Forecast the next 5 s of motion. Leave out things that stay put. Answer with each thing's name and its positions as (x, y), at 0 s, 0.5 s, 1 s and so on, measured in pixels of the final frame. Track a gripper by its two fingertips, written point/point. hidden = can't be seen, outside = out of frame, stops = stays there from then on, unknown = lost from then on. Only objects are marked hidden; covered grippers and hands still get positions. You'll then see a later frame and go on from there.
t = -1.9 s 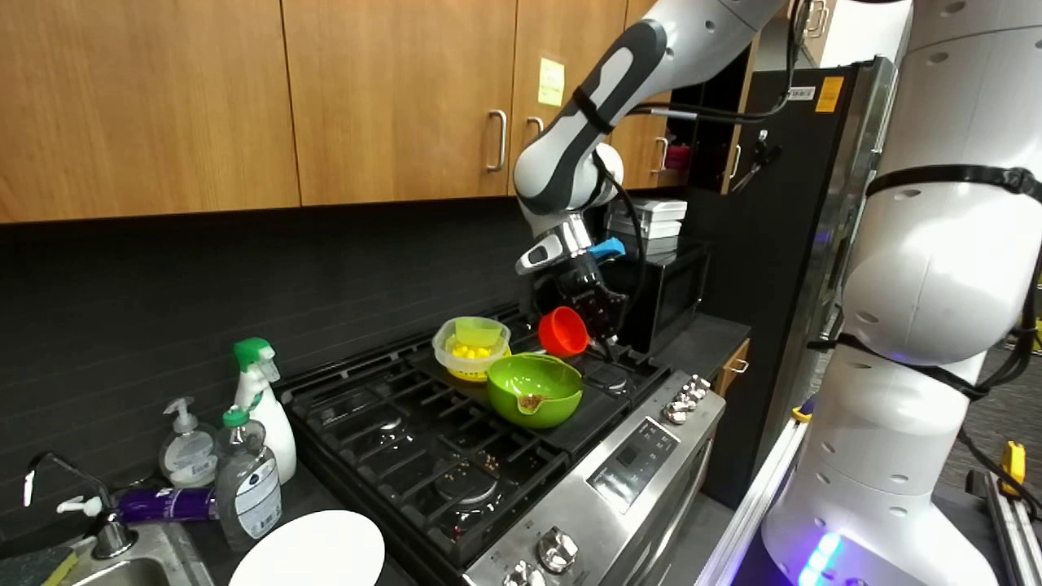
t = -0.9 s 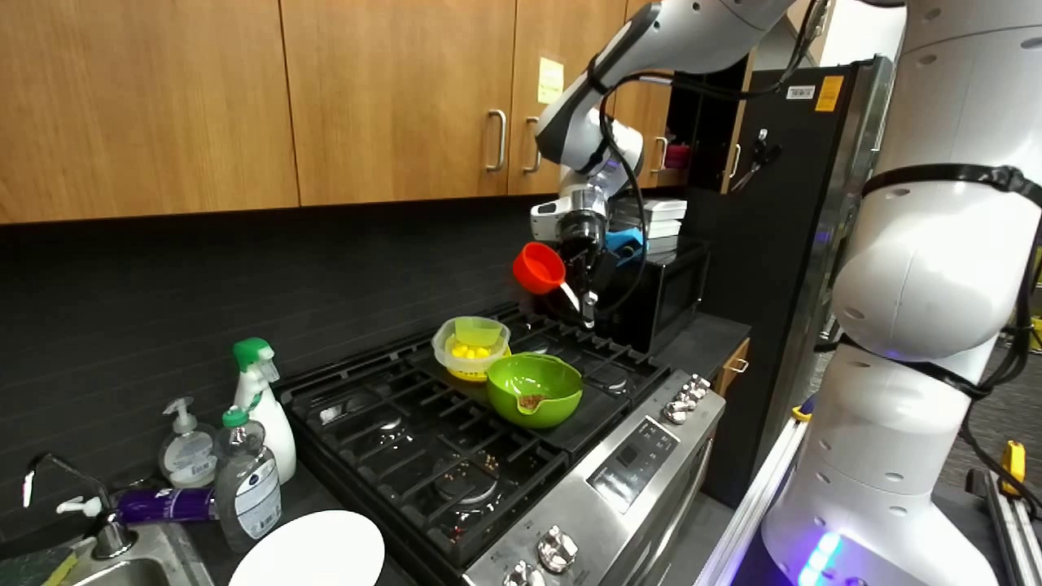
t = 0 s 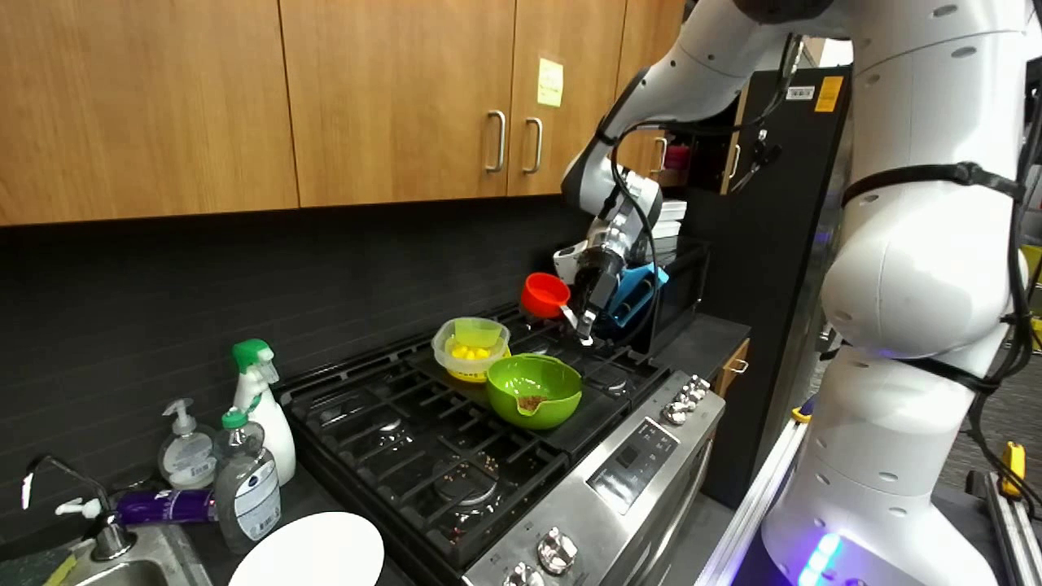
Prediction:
red measuring cup with metal handle: (550, 301) (550, 316) (566, 307) (572, 306) (580, 313) (598, 325) (604, 331) (606, 336) (607, 340) (612, 347) (611, 355)
gripper: (581, 337)/(582, 336) (571, 357)/(572, 355) (592, 339)/(593, 338) (591, 340)/(592, 339) (601, 348)/(602, 346) (627, 359)/(628, 358) (630, 363)/(631, 362) (638, 368)/(639, 367) (637, 369)/(638, 368) (645, 376)/(645, 375) (637, 378)/(638, 377)

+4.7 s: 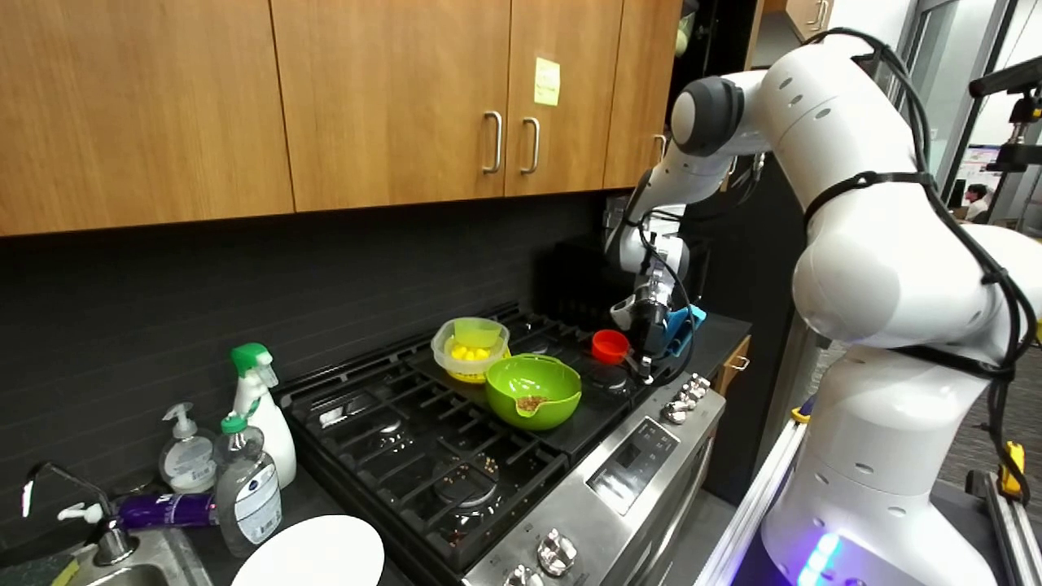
red measuring cup with metal handle: (614, 350) (610, 358) (606, 365) (604, 366) (600, 371) (597, 373) (596, 374) (596, 375) (596, 378) stops
gripper: (644, 377)/(645, 376) (634, 380)/(634, 379) (634, 388)/(635, 387) (634, 388)/(634, 387) (628, 389)/(628, 388) (625, 390)/(625, 388) (625, 389)/(625, 387) (625, 389)/(625, 387) (624, 390)/(624, 383) (624, 394)/(624, 377) (624, 395)/(624, 371)

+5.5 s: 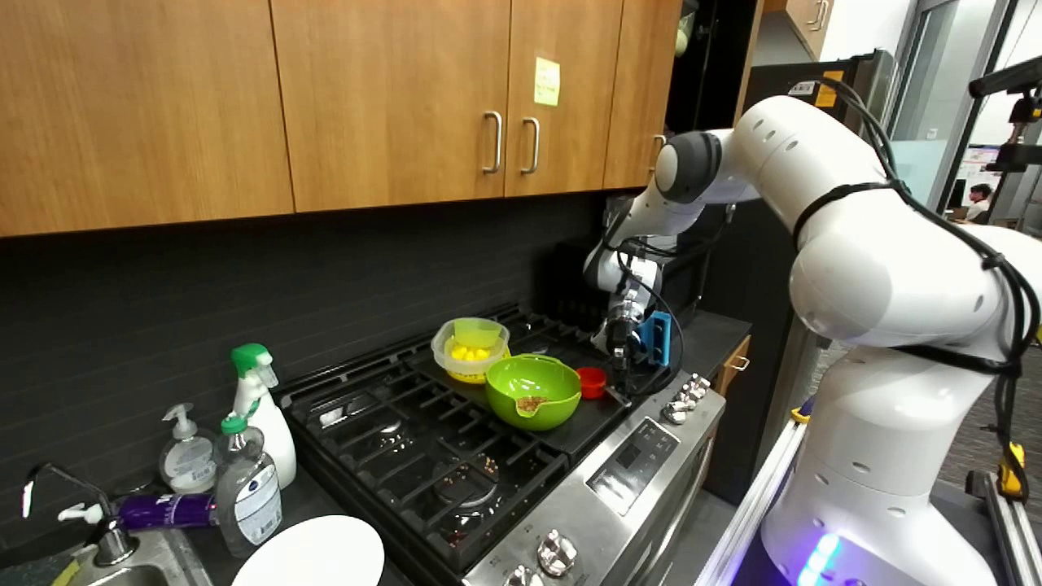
gripper: (622, 397)/(621, 367) (616, 400)/(610, 372) (614, 399)/(608, 372) (614, 398)/(608, 371) (615, 396)/(610, 369) (614, 392)/(612, 363) (612, 390)/(609, 362) (613, 384)/(612, 355) (616, 371)/(620, 342) (624, 348)/(633, 311) (635, 337)/(649, 297)

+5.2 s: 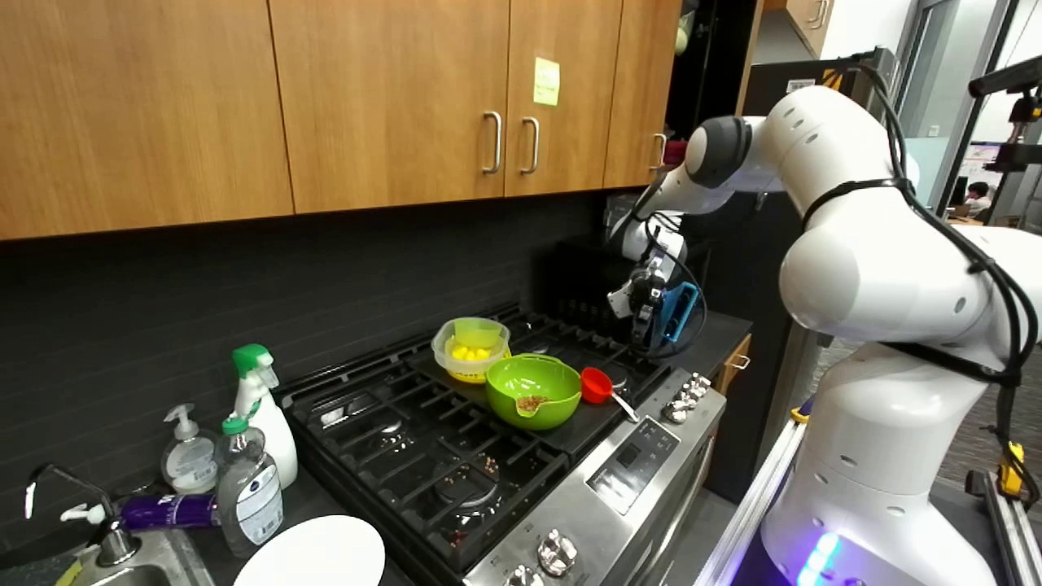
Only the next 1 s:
gripper: (640, 340)/(656, 303) (707, 346)/(724, 319) (811, 352)/(830, 338)

